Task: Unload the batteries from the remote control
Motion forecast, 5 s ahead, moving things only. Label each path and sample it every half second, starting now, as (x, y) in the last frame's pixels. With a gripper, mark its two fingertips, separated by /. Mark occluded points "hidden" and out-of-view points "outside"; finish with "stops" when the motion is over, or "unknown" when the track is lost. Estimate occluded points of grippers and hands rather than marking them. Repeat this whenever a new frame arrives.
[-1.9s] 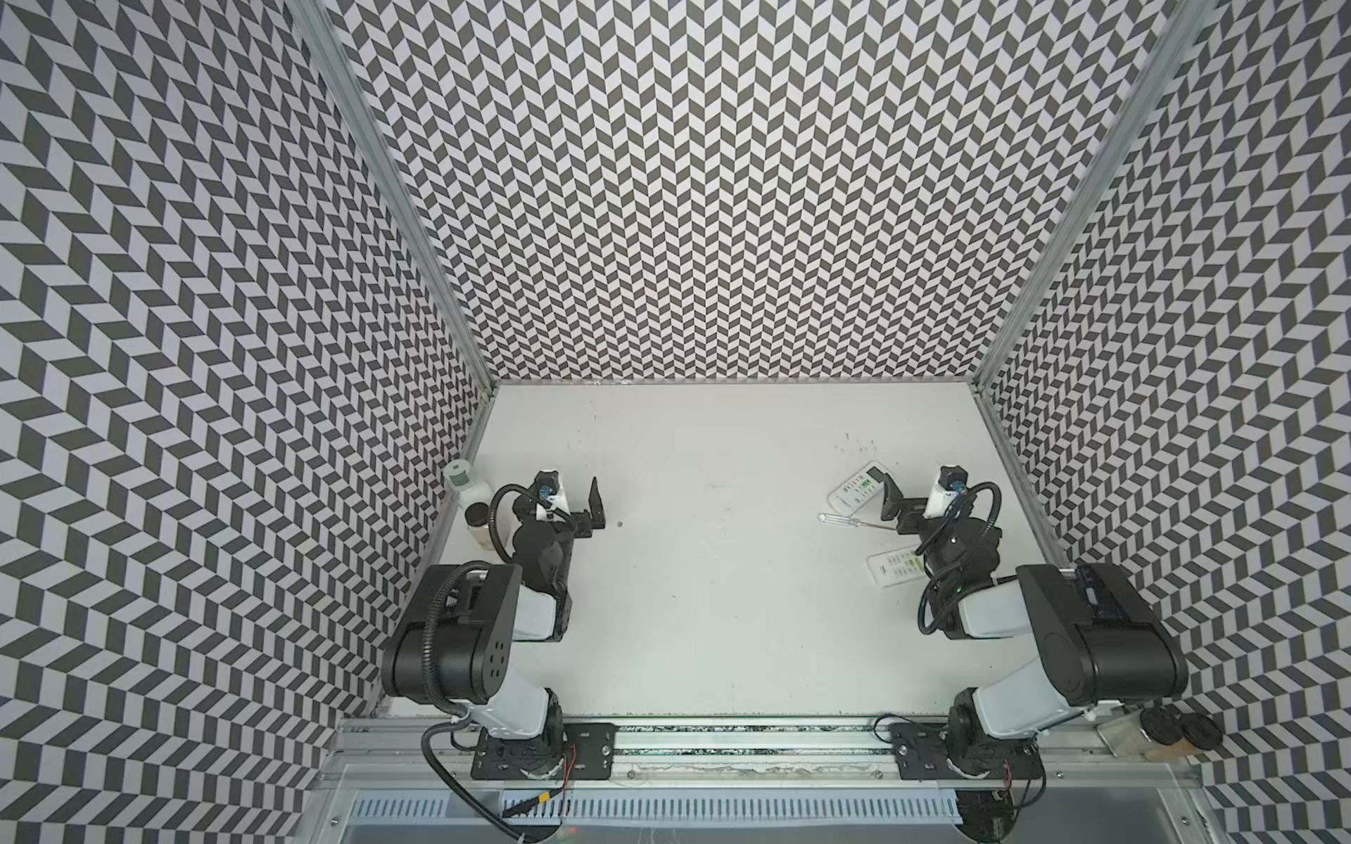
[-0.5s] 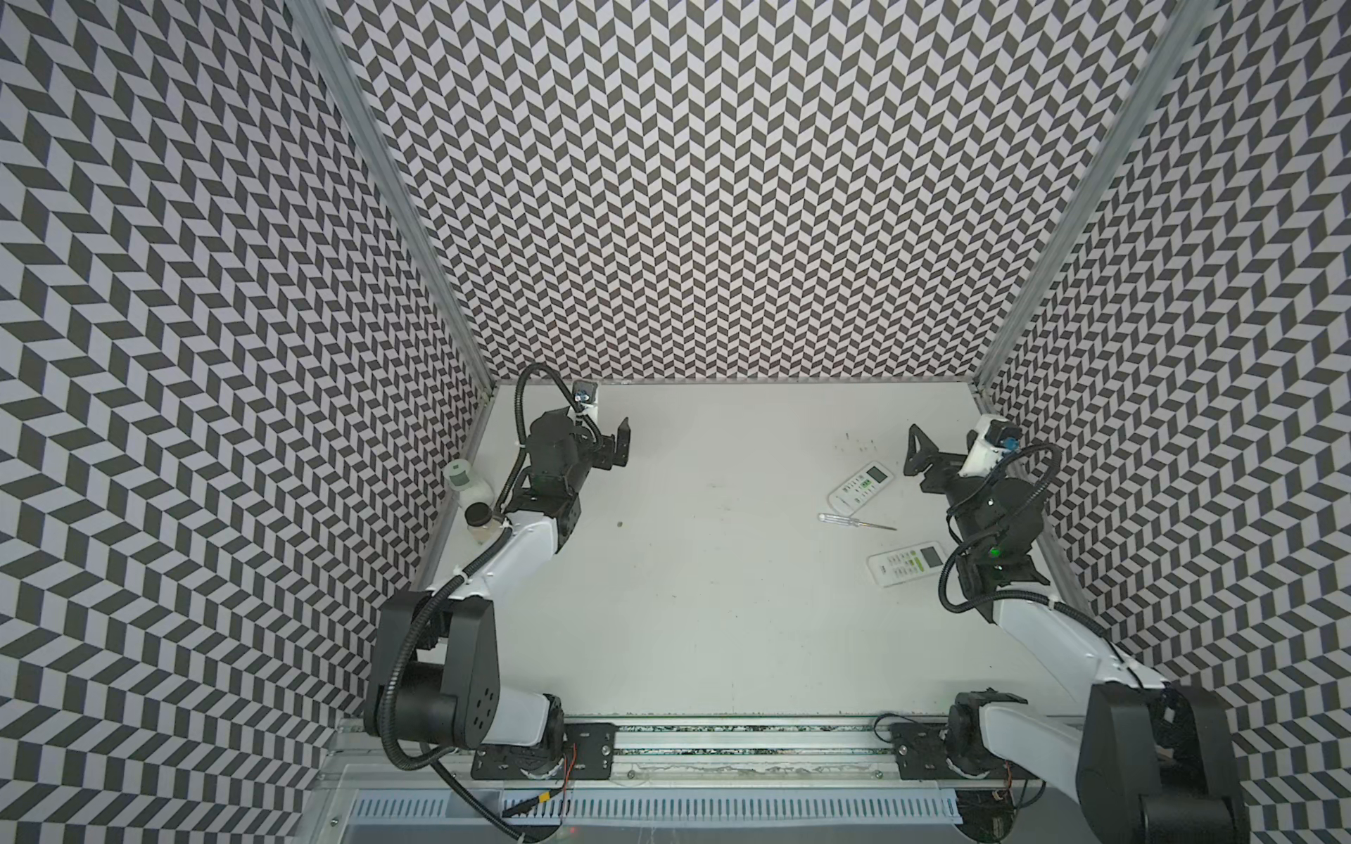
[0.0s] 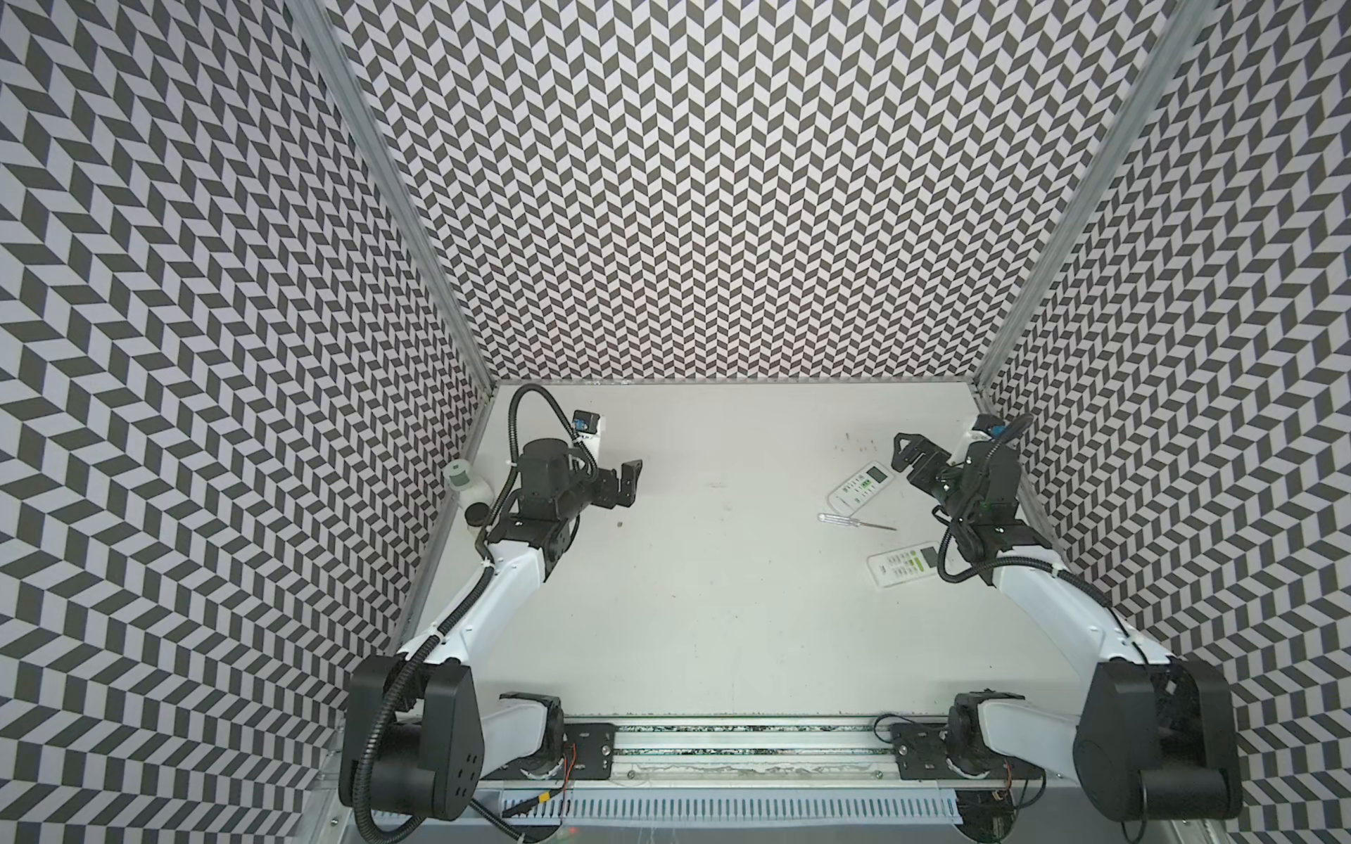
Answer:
white remote control: (857, 490) (857, 490) (855, 492) (842, 487) (827, 483) (819, 479) (817, 477) (816, 452) (821, 417) (816, 440) (791, 479)
robot's left gripper: (588, 451)/(638, 462) (607, 460)/(653, 472) (624, 463)/(669, 478) (628, 460)/(672, 475) (626, 456)/(671, 472) (623, 455)/(668, 472) (620, 443)/(667, 462) (671, 398)/(712, 440) (737, 363)/(754, 432) (768, 383)/(746, 452) (779, 431)/(737, 483)
robot's right gripper: (898, 436)/(937, 462) (866, 468)/(906, 492) (844, 470)/(881, 489) (820, 464)/(857, 480) (796, 467)/(835, 472) (804, 481)/(837, 479) (808, 481)/(834, 479) (804, 459)/(831, 457) (812, 437)/(838, 427) (808, 467)/(828, 442) (784, 506)/(793, 475)

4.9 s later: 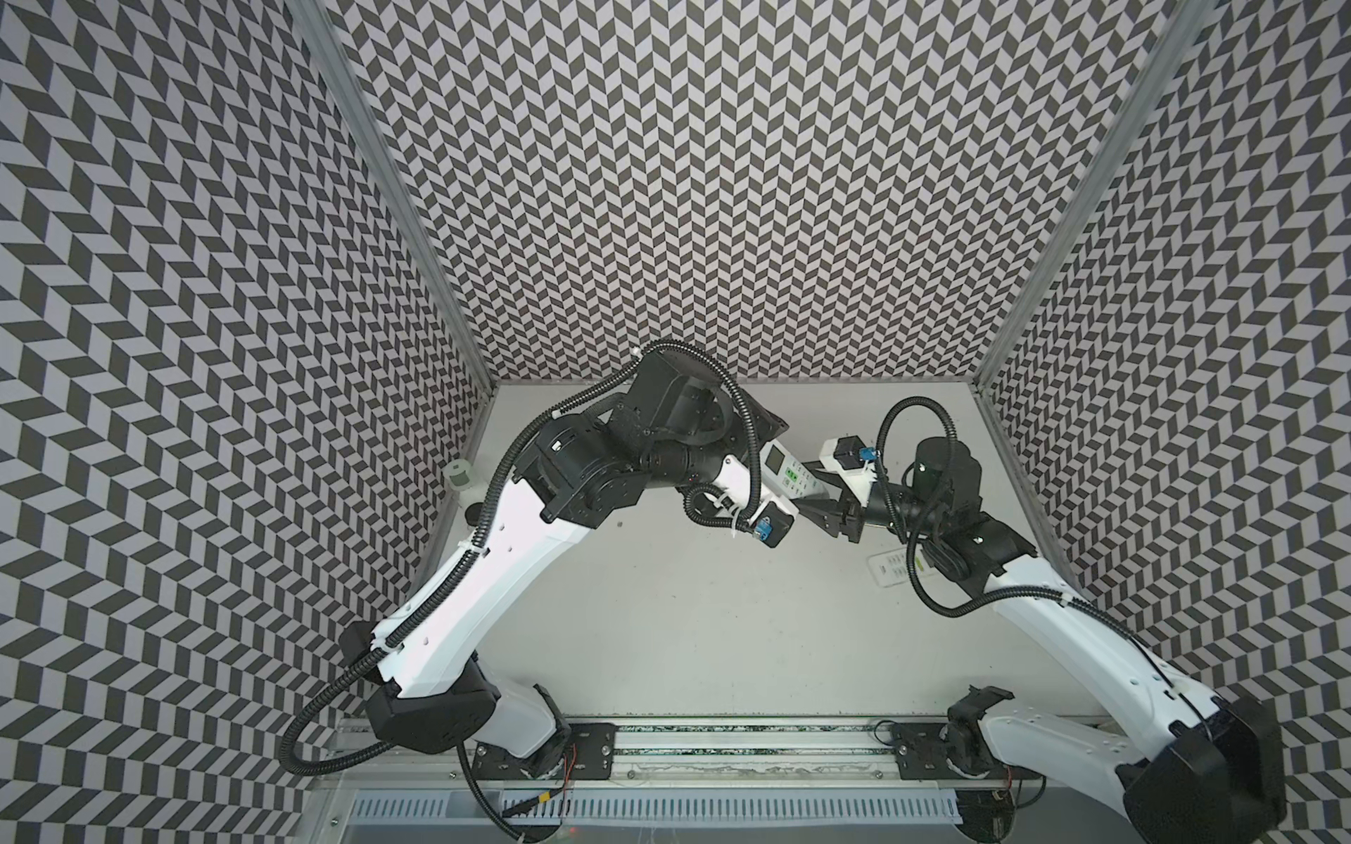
white remote control: (794, 477) (780, 489) (767, 498) (762, 500) (783, 498) (750, 480) (737, 471) (717, 516) (718, 539) stops
white battery cover: hidden hidden hidden hidden hidden (766, 473) (764, 460) (742, 507) (743, 530) stops
robot's left gripper: (783, 423)/(741, 481) (768, 453)/(724, 494) (765, 469)/(742, 488) (758, 477)/(748, 484) (758, 464)/(751, 471) (718, 444)/(715, 453) (706, 476)/(709, 484) (694, 527)/(698, 532) (696, 553)/(699, 557) (699, 560)/(703, 564) (702, 563)/(706, 567)
robot's right gripper: (787, 500)/(799, 469) (778, 520)/(780, 488) (772, 530)/(770, 498) (772, 532)/(769, 500) (773, 530)/(776, 487) (794, 496)/(812, 451) (799, 475)/(828, 436) (781, 485)/(805, 464) (762, 536)/(777, 519) (747, 548)/(759, 530) (745, 547)/(755, 531)

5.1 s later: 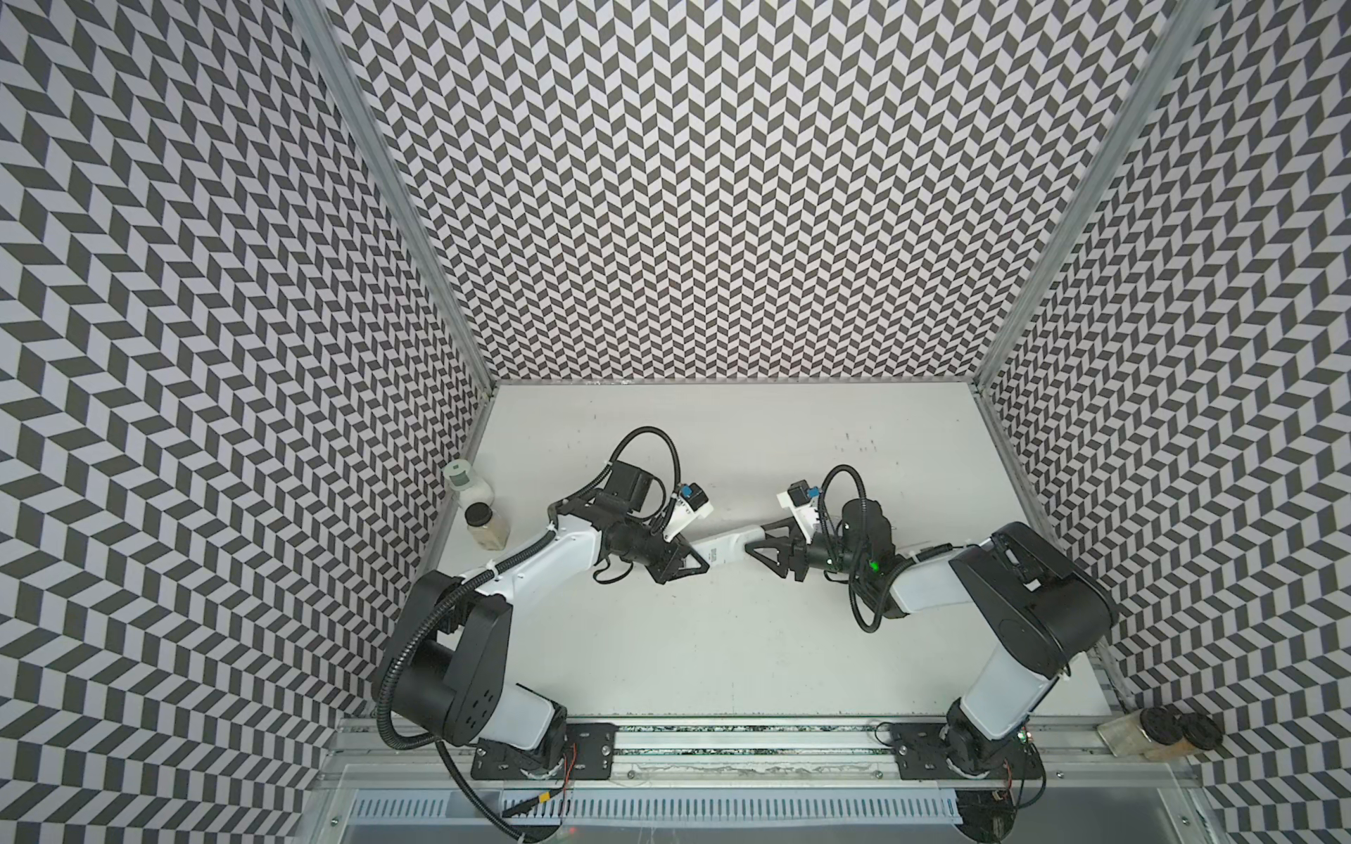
white battery cover: (749, 538) (749, 538) (747, 538) (750, 541) (754, 544) (755, 553) (742, 585) (738, 611) stops

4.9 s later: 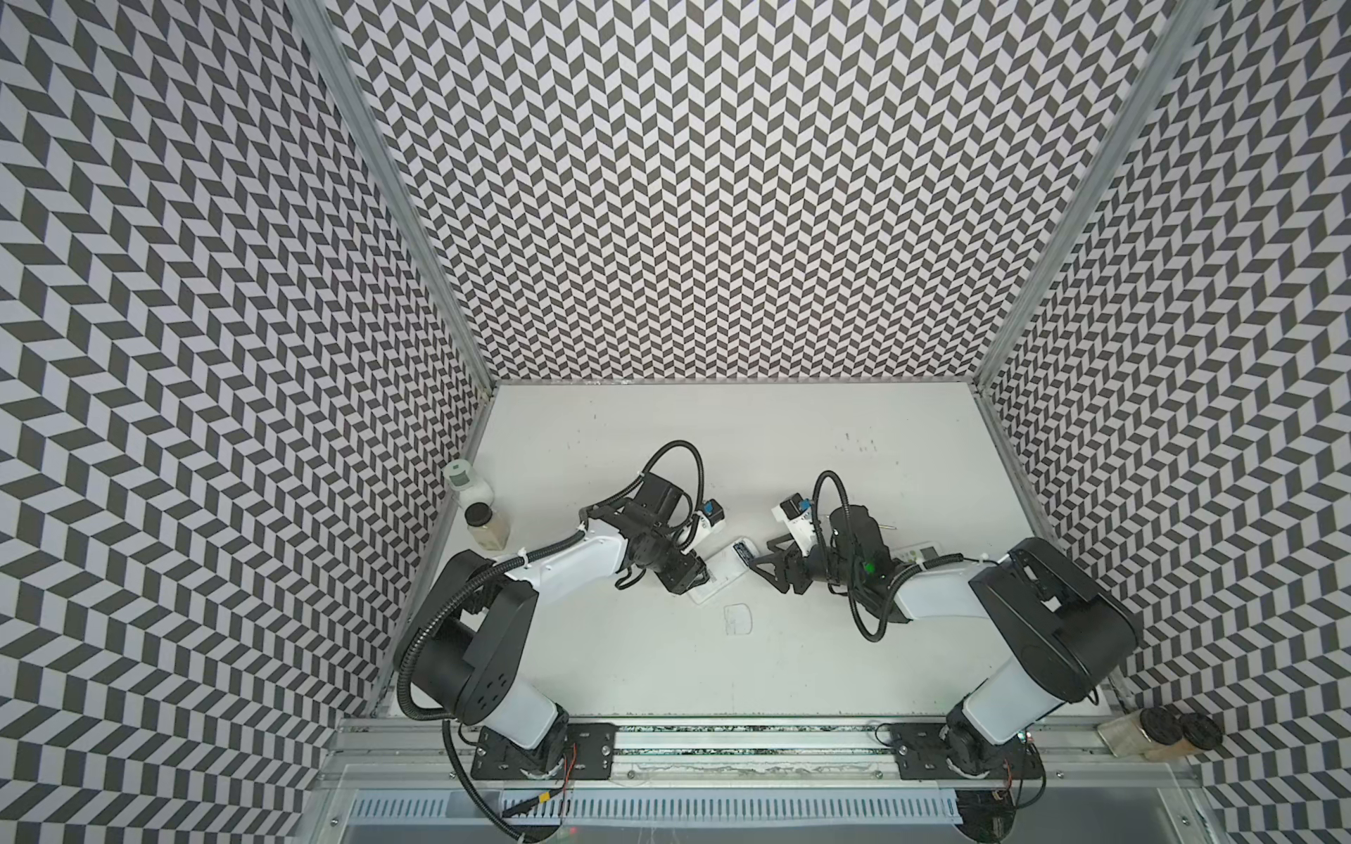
clear-handled screwdriver: (855, 521) hidden hidden hidden (855, 521) (855, 521) (855, 521) (857, 522) (860, 524) (853, 528) (839, 487)
robot's left gripper: (691, 560)/(706, 579) (679, 559)/(706, 598) (678, 556)/(704, 600) (670, 535)/(697, 578) (660, 530)/(690, 572) (643, 512)/(680, 548) (636, 501)/(676, 534) (635, 501)/(674, 533) (631, 500)/(671, 531) (637, 477)/(679, 510) (677, 374)/(725, 410)
robot's right gripper: (749, 564)/(767, 546) (746, 546)/(764, 531) (785, 523)/(808, 515) (806, 526)/(831, 523) (813, 494)/(838, 499) (814, 499)/(842, 488) (822, 528)/(847, 512) (829, 526)/(853, 512) (830, 515)/(844, 509) (833, 512)/(840, 509) (833, 450)/(840, 450)

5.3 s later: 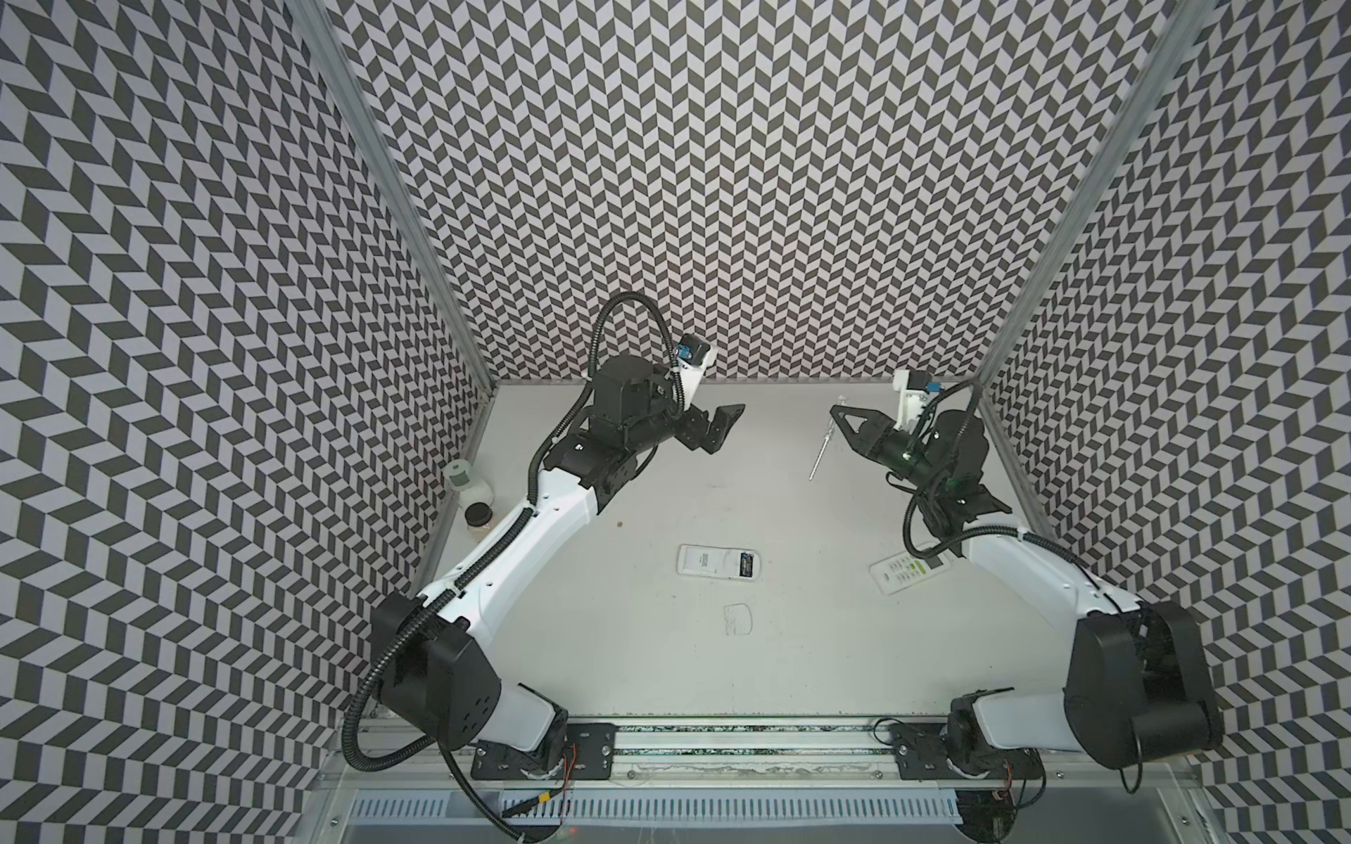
clear-handled screwdriver: (825, 439) (828, 446) (830, 449) (830, 449) (830, 449) (803, 452) (762, 456) (742, 471) (746, 494) stops
robot's left gripper: (697, 373)/(742, 405) (731, 415)/(762, 442) (779, 453)/(804, 483) (796, 448)/(813, 468) (809, 461)/(810, 463) (804, 462)/(805, 463) (734, 444)/(735, 445) (710, 488)/(711, 489) (715, 497)/(716, 498) stops
robot's right gripper: (835, 408)/(838, 410) (844, 426)/(843, 432) (846, 433)/(844, 440) (844, 436)/(841, 442) (845, 439)/(842, 445) (868, 435)/(859, 452) (894, 428)/(910, 445) (824, 440)/(844, 427) (771, 489)/(778, 466) (752, 503)/(749, 481) (747, 511)/(744, 495)

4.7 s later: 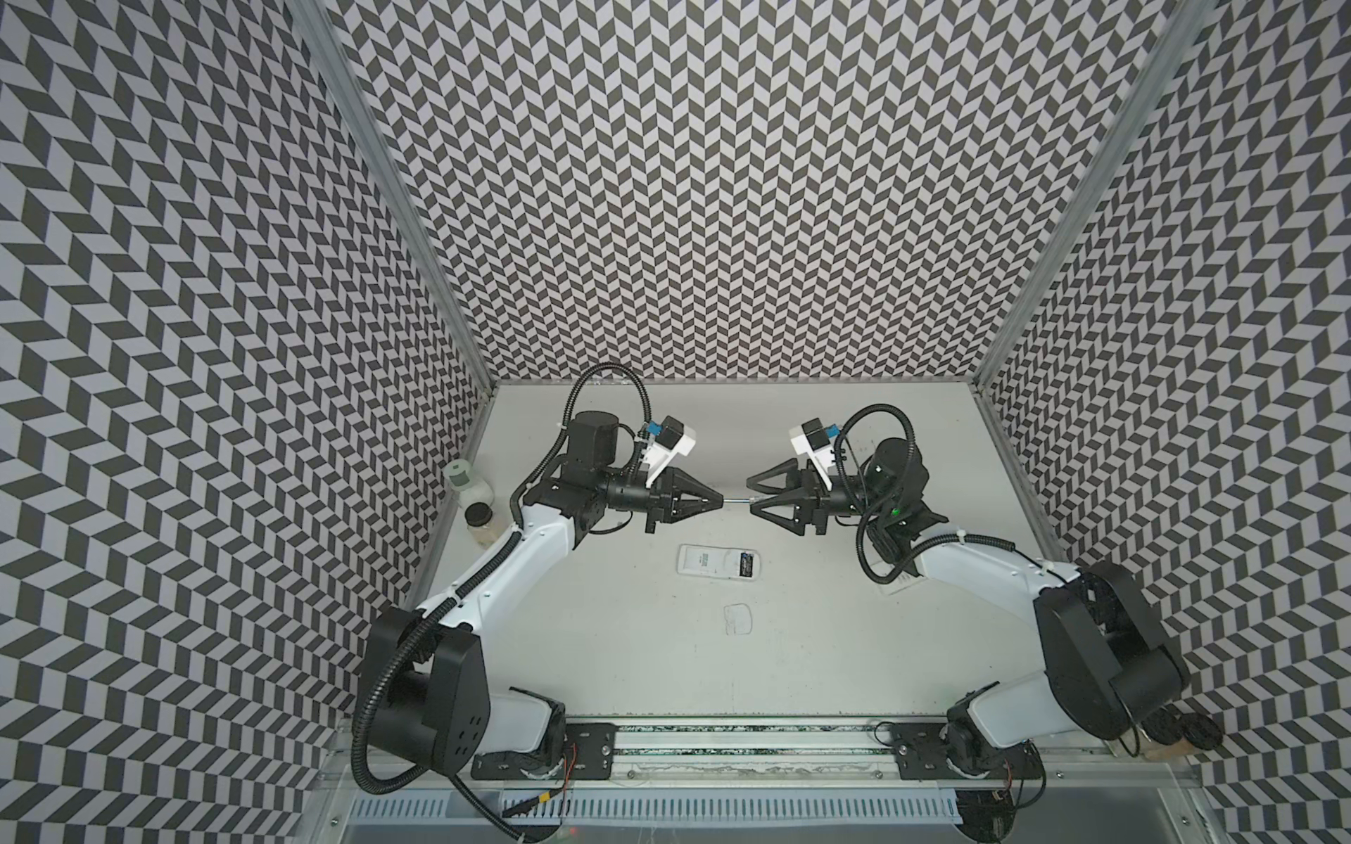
white remote control: (720, 563) (720, 563) (720, 563) (720, 563) (720, 563) (719, 564) (715, 570) (706, 579) (692, 590) stops
clear-handled screwdriver: (749, 500) (752, 502) (769, 507) (790, 519) (800, 534) (802, 546) (801, 557) (793, 569) (770, 582) (757, 592) (756, 595)
robot's left gripper: (722, 499)/(722, 500) (724, 500)/(724, 501) (709, 479)/(715, 507) (706, 490)/(720, 536) (731, 523)/(735, 573) (739, 539)/(738, 586) (737, 550)/(735, 583) (720, 564)/(719, 592) (700, 572)/(702, 611) (700, 567)/(703, 606) (700, 579)/(702, 609)
robot's right gripper: (750, 508)/(747, 485) (746, 509)/(744, 501) (762, 511)/(763, 505) (791, 527)/(795, 520) (797, 541)/(801, 534) (798, 553)/(802, 545) (802, 566)/(806, 558) (791, 576)/(795, 568) (760, 592)/(762, 584) (753, 601)/(755, 592) (751, 602)/(753, 594)

